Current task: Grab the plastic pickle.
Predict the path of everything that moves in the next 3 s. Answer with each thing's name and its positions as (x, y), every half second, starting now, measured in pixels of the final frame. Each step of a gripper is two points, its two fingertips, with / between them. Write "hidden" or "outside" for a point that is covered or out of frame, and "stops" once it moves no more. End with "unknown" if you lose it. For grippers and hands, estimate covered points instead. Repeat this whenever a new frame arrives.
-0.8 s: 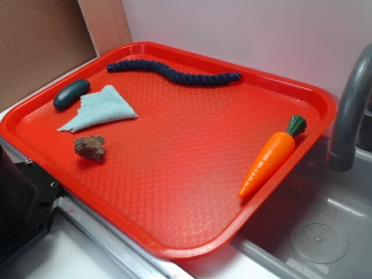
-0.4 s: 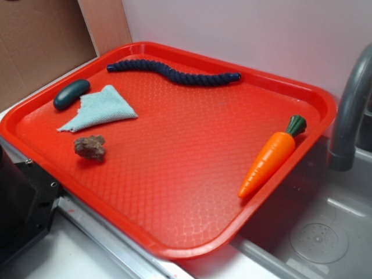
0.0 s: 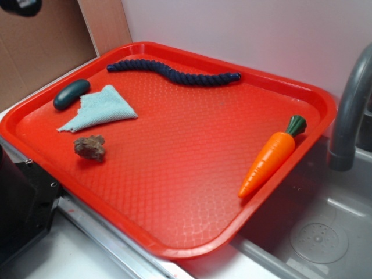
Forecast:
dark green plastic pickle: (71, 94) (71, 94) (71, 94) (71, 94) (74, 94) (85, 87) (92, 84)
light blue cloth: (102, 109) (102, 109) (102, 109) (102, 109) (108, 106) stops
robot gripper: (0, 5)/(24, 15) (2, 39)/(35, 50) (10, 74)/(45, 90) (39, 96)/(68, 111) (56, 97)/(85, 110) (69, 88)/(96, 101) (77, 83)/(103, 95)

